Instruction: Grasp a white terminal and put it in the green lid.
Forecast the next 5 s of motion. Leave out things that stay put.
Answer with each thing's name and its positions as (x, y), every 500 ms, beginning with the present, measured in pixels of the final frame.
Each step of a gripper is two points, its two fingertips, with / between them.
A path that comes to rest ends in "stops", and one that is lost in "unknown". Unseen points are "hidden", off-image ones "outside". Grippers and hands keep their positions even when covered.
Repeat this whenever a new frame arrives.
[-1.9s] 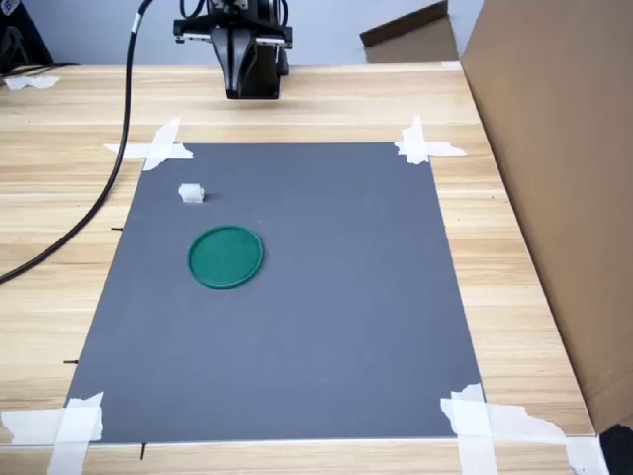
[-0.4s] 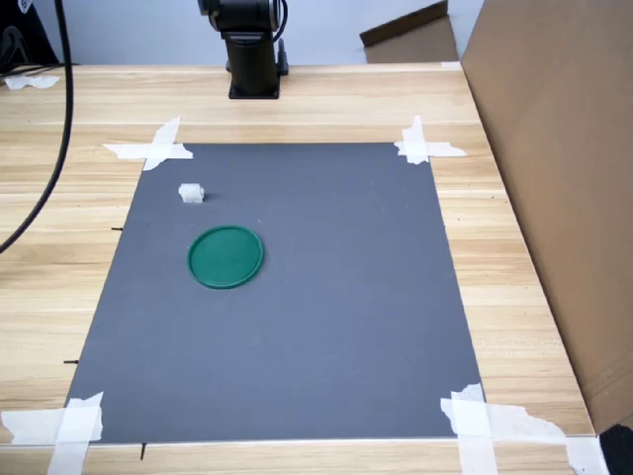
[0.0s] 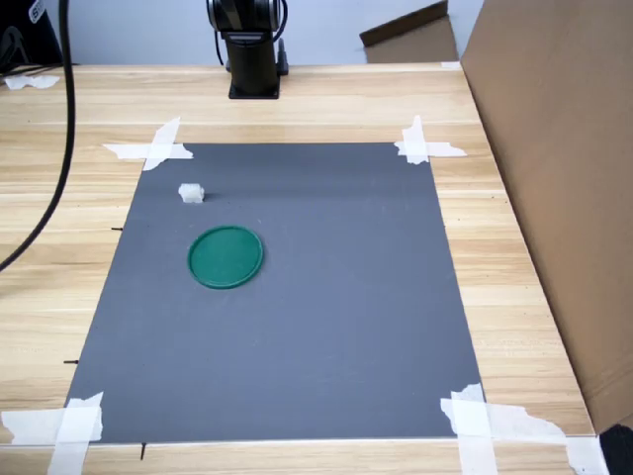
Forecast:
gripper: (239, 26)/(239, 26) (264, 85)/(264, 85) (241, 149)/(241, 149) (159, 209)/(159, 209) (121, 209)/(121, 209) (187, 141)/(187, 141) (218, 102)/(218, 102) (214, 89)/(214, 89) (165, 103)/(164, 103) (177, 121)/(146, 138) (188, 138)/(149, 163)

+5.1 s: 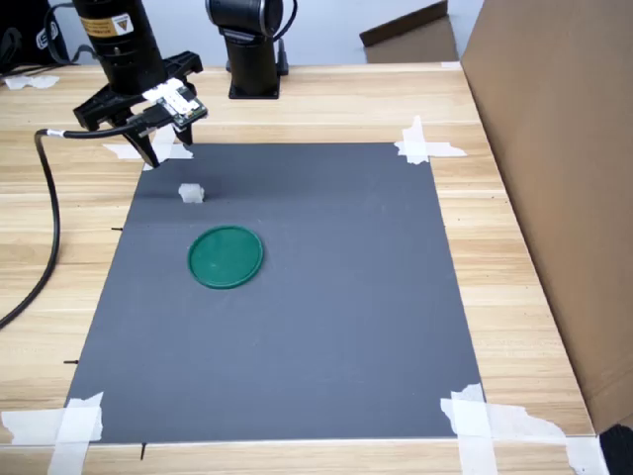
white terminal: (192, 193) (192, 193) (192, 193) (192, 193) (192, 193) (192, 193) (191, 194) (185, 200) (191, 208) (210, 225) (218, 246)
gripper: (187, 140)/(150, 166) (193, 150)/(159, 178) (188, 150)/(161, 179) (186, 163)/(163, 193) (190, 167)/(177, 199) (194, 181)/(181, 213) (188, 189)/(182, 203) (178, 206)/(171, 213) (195, 210)/(187, 216) (206, 222)/(199, 228) (215, 241)/(204, 251)

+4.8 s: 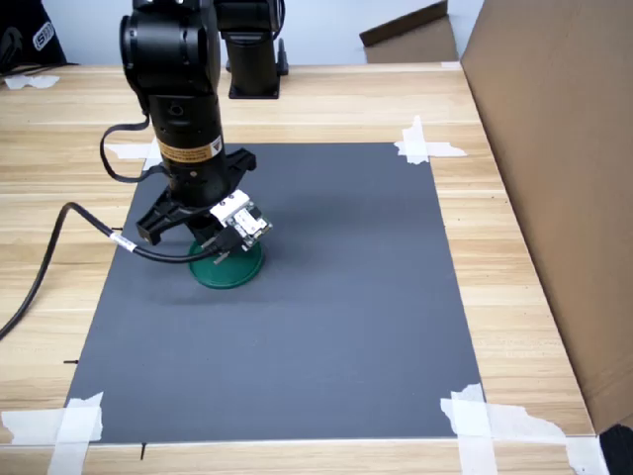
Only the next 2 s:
gripper: (214, 238)/(207, 244) (228, 230)/(196, 258) (221, 136)/(181, 141) outside (213, 33)/(212, 33)

